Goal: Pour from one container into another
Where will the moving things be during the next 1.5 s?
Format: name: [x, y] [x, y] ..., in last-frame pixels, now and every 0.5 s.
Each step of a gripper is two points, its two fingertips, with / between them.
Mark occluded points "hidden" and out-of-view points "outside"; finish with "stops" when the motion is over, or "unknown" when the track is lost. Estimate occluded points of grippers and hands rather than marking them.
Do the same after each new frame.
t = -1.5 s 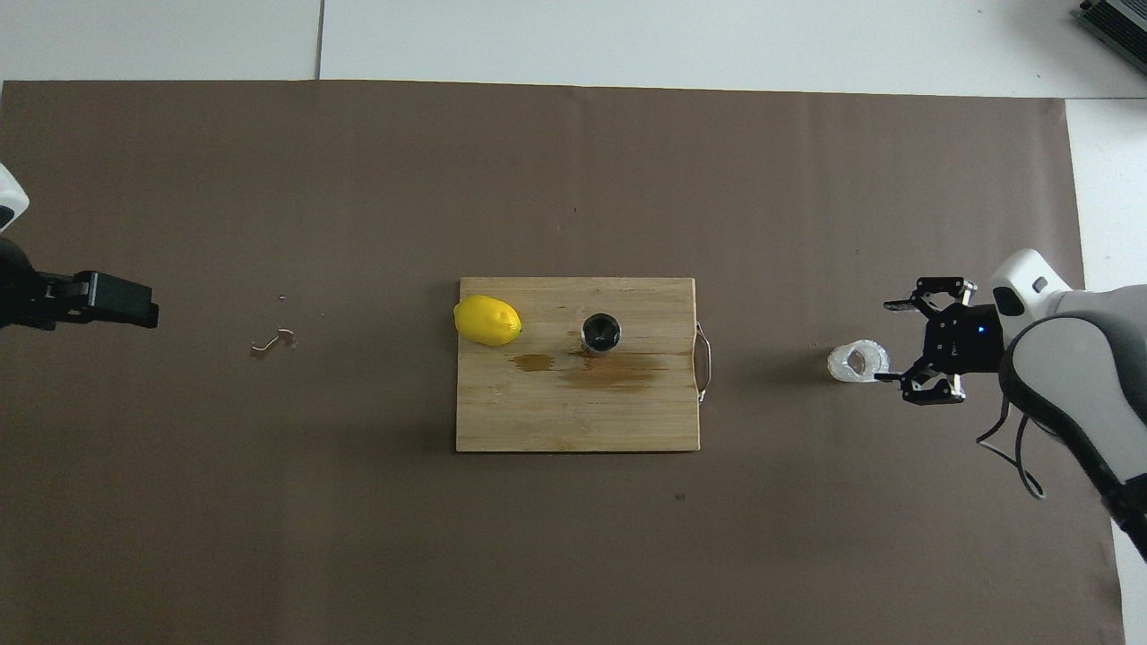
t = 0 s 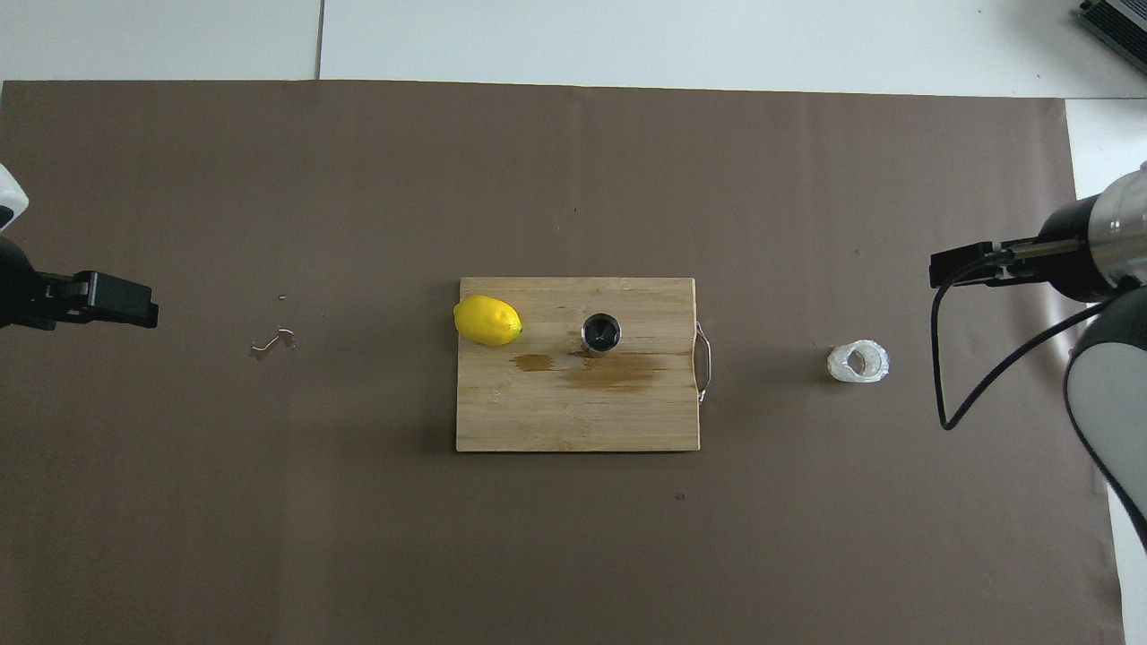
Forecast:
robot's right gripper: [1022, 271]/[930, 277] [1043, 302]/[946, 296] [1038, 323]/[941, 315] [1036, 320]/[940, 311]

